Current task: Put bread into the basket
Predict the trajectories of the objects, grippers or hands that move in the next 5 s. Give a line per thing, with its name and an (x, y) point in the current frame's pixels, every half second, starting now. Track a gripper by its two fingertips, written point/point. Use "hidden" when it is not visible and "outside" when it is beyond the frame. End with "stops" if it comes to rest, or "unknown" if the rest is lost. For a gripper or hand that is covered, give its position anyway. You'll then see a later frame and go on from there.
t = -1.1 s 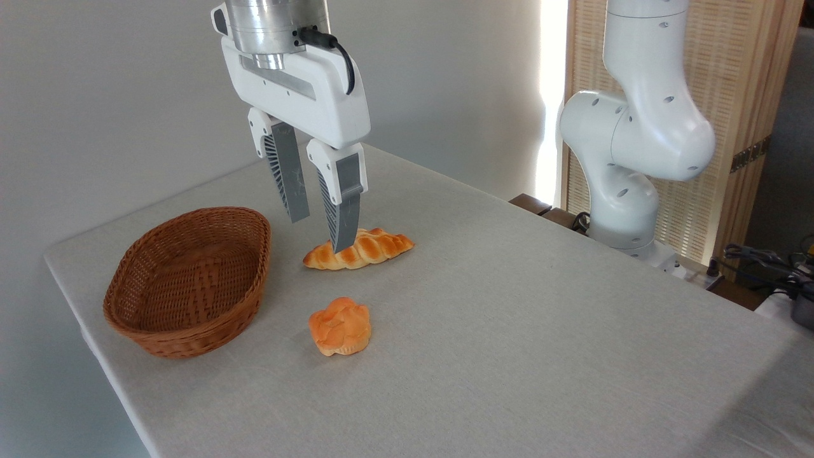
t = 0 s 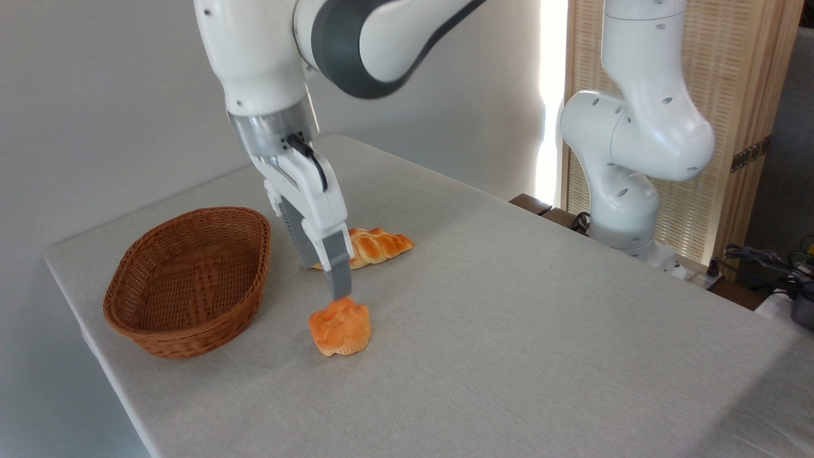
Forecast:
round orange bread roll: (340, 327) (340, 322) (340, 319) (337, 317) (332, 314) (258, 252) (219, 265) (192, 300) (187, 307) stops
white gripper with gray fingers: (312, 267)/(341, 299) (324, 296)/(352, 327) (334, 313)/(355, 336) (335, 315)/(349, 330) (331, 311)/(341, 321) (258, 247)/(268, 259) (219, 250)/(236, 275) (192, 274)/(217, 314) (183, 254)/(208, 295) (228, 223)/(260, 261) (271, 224)/(314, 255)

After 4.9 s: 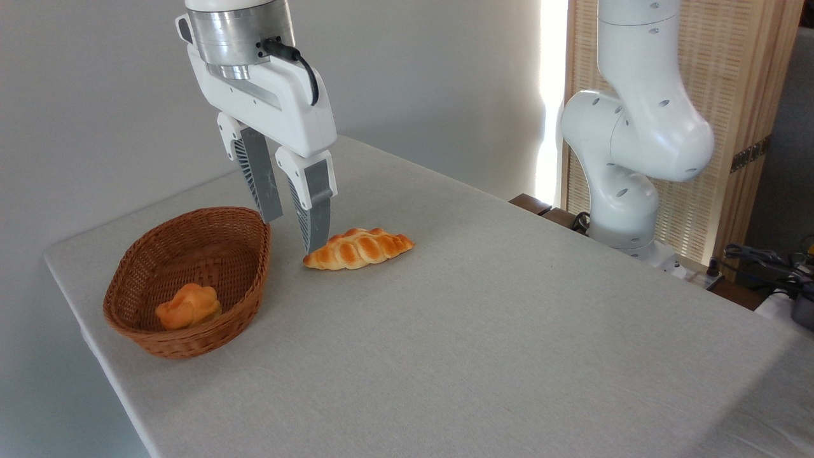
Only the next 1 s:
white gripper with gray fingers: (270, 223)/(313, 254) (277, 229)/(319, 258) (291, 228)/(336, 254)

